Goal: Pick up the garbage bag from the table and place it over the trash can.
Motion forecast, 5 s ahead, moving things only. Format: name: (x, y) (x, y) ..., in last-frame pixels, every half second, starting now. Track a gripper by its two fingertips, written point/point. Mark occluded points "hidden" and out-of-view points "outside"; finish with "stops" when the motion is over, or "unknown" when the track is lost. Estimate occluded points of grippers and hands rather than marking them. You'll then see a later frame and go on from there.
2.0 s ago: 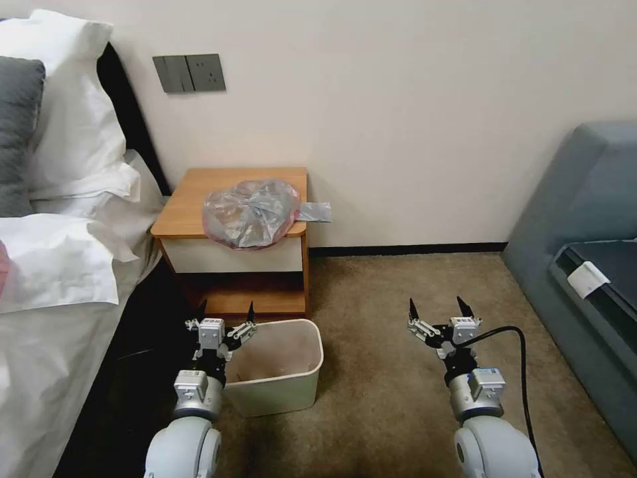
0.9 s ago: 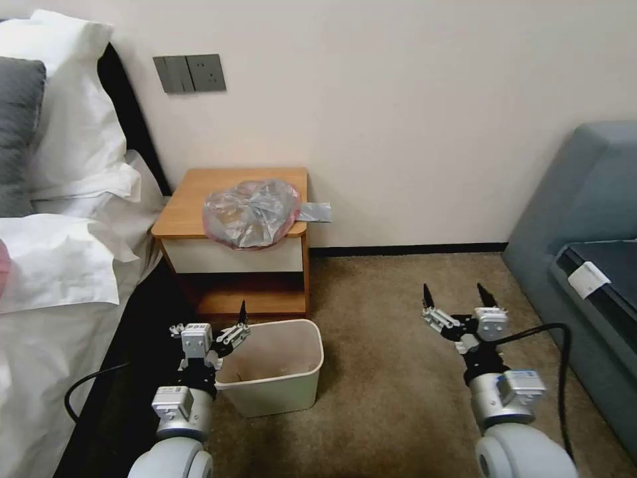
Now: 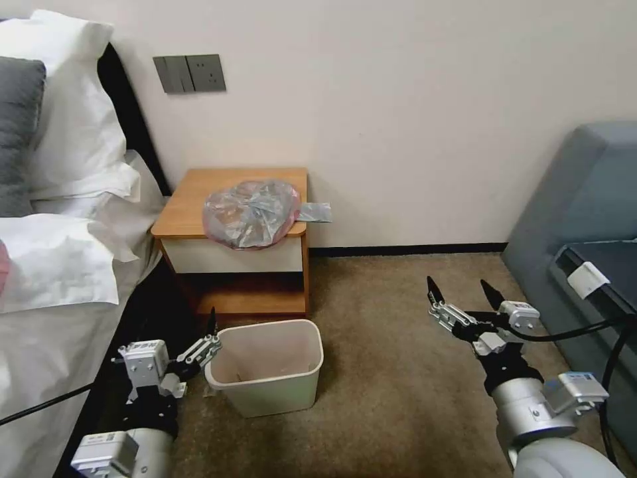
gray garbage bag with pink edge: (255, 213) (255, 213) (255, 213) (255, 213) (255, 213) (256, 216) (245, 263) (231, 327) (224, 365) stops
robot's left gripper: (152, 315)/(213, 308) (153, 309)/(215, 304) (150, 326)/(212, 318) (146, 339)/(208, 329) (142, 343)/(205, 331) (141, 343)/(204, 332) (140, 343)/(203, 331) (139, 342)/(203, 331) (139, 342)/(203, 330) (131, 336)/(196, 322) (165, 335)/(223, 326)
robot's right gripper: (481, 283)/(429, 279) (414, 271)/(393, 251) (354, 238)/(354, 207) (327, 230)/(323, 202) (319, 218)/(316, 200) (320, 209)/(320, 206) (289, 246)/(289, 245) (273, 315)/(273, 315) (294, 337)/(284, 332) (326, 341)/(298, 325) (371, 316)/(341, 296)

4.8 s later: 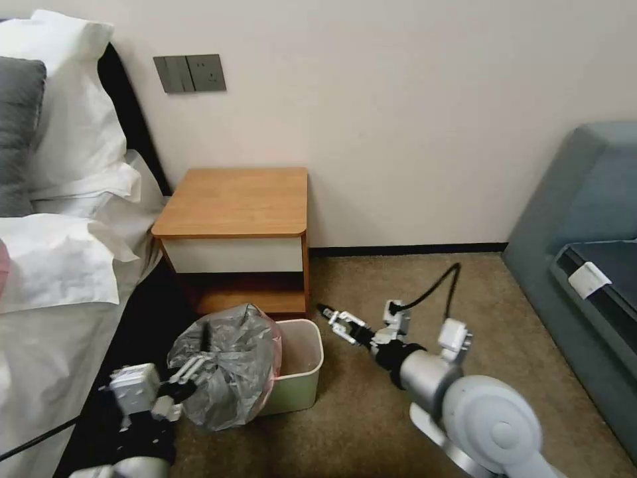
robot's left gripper: (146, 335)/(207, 323) (166, 336)/(220, 325) (156, 338)/(207, 324) (164, 354)/(210, 338) (161, 373)/(193, 355) (164, 377)/(197, 359) (176, 369)/(209, 353) (162, 368)/(196, 351) (173, 373)/(205, 356) (181, 365)/(214, 350) (181, 355)/(213, 343)
robot's right gripper: (351, 325)/(320, 307) (396, 303)/(367, 281) (395, 300)/(366, 278) (396, 302)/(366, 281) (392, 306)/(362, 285) (391, 306)/(361, 285) (388, 308)/(357, 287) (380, 312)/(349, 292) stops

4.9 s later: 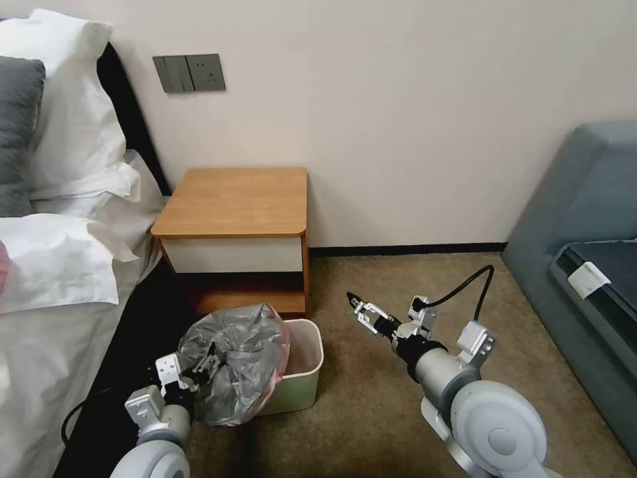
gray garbage bag with pink edge: (235, 362) (234, 361) (237, 362) (241, 362) (248, 362) (250, 362) (253, 362) (250, 347) (248, 324) (246, 320) (247, 316)
pale green trash can: (267, 365) (267, 365) (267, 365) (267, 365) (267, 365) (268, 365) (272, 363) (272, 341) (271, 316) stops
robot's left gripper: (181, 356)/(214, 343) (180, 352)/(213, 342) (184, 352)/(219, 343) (198, 352)/(223, 346) (204, 350)/(230, 345) (209, 352)/(232, 347) (216, 353)/(226, 350) (214, 324)/(216, 323) (210, 307)/(213, 306) (207, 302)/(210, 302) (207, 297)/(210, 296)
robot's right gripper: (381, 314)/(349, 295) (382, 315)/(350, 295) (379, 316)/(348, 296) (377, 316)/(346, 296) (377, 316)/(345, 297) (377, 318)/(345, 298) (378, 314)/(347, 295) (349, 313)/(310, 310) (325, 311)/(281, 322) (316, 302)/(272, 310) (313, 301)/(271, 303)

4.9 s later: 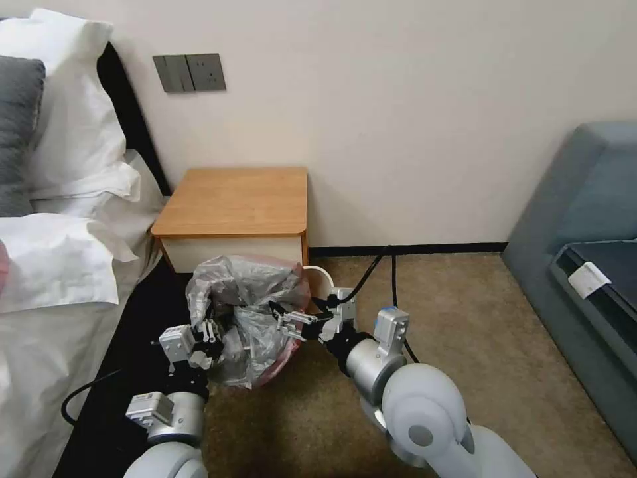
gray garbage bag with pink edge: (247, 317) (247, 316) (250, 314) (251, 315) (246, 315) (245, 315) (252, 301) (260, 288) (264, 288) stops
robot's right gripper: (313, 301)/(271, 304) (314, 300)/(272, 301) (318, 296)/(277, 299) (312, 292)/(271, 297) (299, 293)/(273, 297) (287, 292)/(285, 293) (294, 258)/(294, 258) (319, 238)/(315, 239) (359, 243)/(333, 247) (370, 250)/(332, 251) (373, 249)/(346, 241)

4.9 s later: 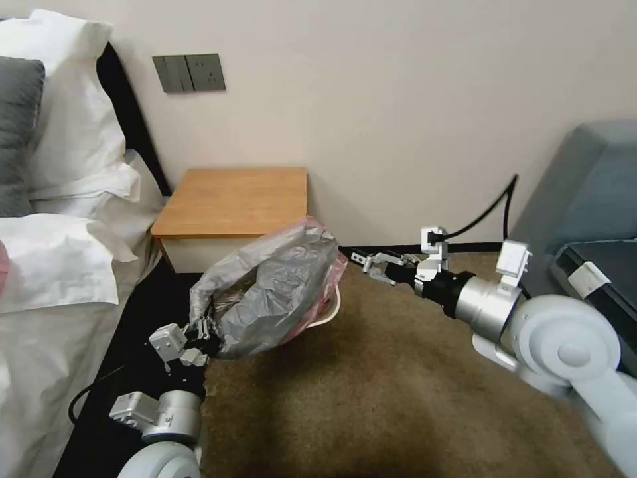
robot's right gripper: (373, 251)/(343, 248) (352, 260)/(334, 236) (330, 251)/(321, 235) (321, 239)/(320, 237) (336, 246)/(336, 246) (342, 272)/(342, 272) (342, 249)/(342, 249) (339, 252)/(339, 252) (349, 273)/(349, 272) (360, 276)/(346, 272) (372, 239)/(348, 252)

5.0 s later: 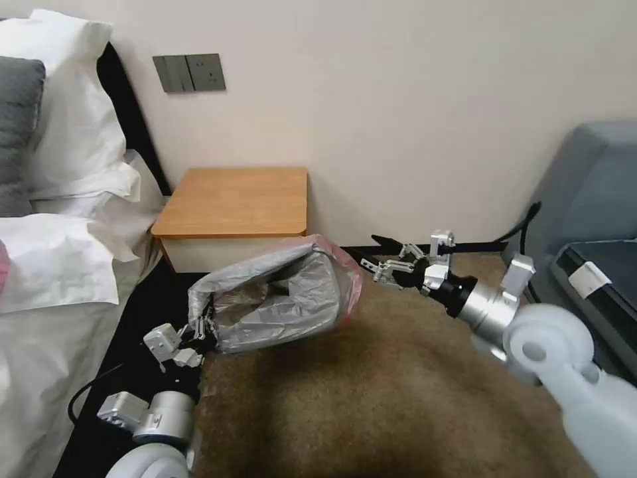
robot's right gripper: (372, 239)/(348, 252) (354, 249)/(336, 262) (346, 254)/(338, 259) (342, 255)/(341, 256) (339, 244)/(339, 244) (346, 233)/(346, 233) (349, 248)/(336, 257) (357, 249)/(337, 262) (347, 254)/(339, 260) (342, 257)/(336, 262) (339, 255)/(338, 255)

